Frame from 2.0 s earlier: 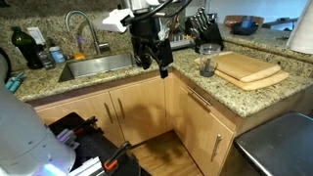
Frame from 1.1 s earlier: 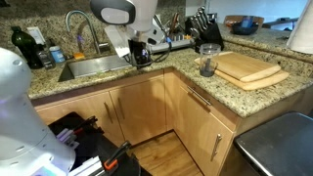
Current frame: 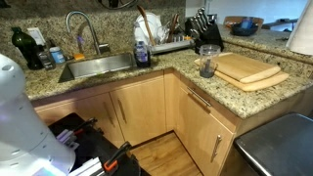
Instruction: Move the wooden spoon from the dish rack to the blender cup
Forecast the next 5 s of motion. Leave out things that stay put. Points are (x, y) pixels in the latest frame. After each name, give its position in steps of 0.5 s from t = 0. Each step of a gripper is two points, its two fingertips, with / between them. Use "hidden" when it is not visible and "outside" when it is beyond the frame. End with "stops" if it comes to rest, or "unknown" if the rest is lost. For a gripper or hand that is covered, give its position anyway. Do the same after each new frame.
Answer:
gripper: (111, 8)/outside outside outside outside outside (144, 1)/outside (145, 11)/(157, 5) (141, 10)/(152, 4) (133, 11)/(144, 5) (137, 16)/(147, 9) (133, 11)/(140, 6)

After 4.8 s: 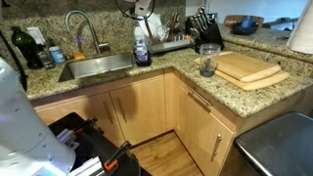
gripper: (134, 15)/(144, 9) (136, 5)/(140, 2) (142, 4)/(145, 1) (141, 7)/(147, 0) (148, 8)/(149, 7) (149, 8)/(151, 7) (146, 10)/(153, 5) (138, 11)/(148, 5) (133, 11)/(144, 6) (131, 13)/(141, 6) (136, 11)/(145, 2)

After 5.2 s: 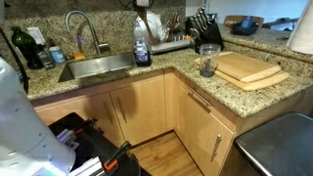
gripper: (138, 7)/outside (140, 9)/(150, 0) (141, 11)/(151, 4) (141, 14)/(152, 7) (138, 17)/(148, 10) (134, 16)/(144, 10) (133, 16)/(143, 9) (139, 12)/(148, 3) (139, 13)/(148, 4) (137, 13)/(147, 6) (134, 13)/(145, 6)

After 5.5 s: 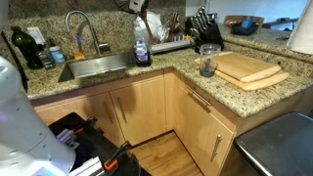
wooden spoon: (146, 23) (146, 23) (146, 23) (147, 17) hidden hidden hidden (221, 2) (228, 11) (226, 9) (224, 6)
gripper: (134, 13)/(145, 6) (134, 13)/(145, 6) (137, 11)/(144, 7) outside outside outside outside outside outside outside outside

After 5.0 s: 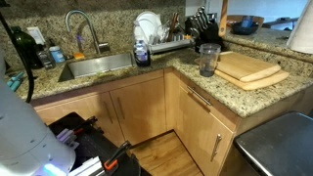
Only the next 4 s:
wooden spoon: (224, 6) (210, 9) (210, 14) (211, 19) (211, 24) (210, 27) (210, 29) (210, 30) (212, 32)
gripper: outside outside outside outside (207, 0)/outside (207, 4)/outside (206, 11)/(219, 8) (206, 12)/(219, 9) (204, 11)/(222, 6)

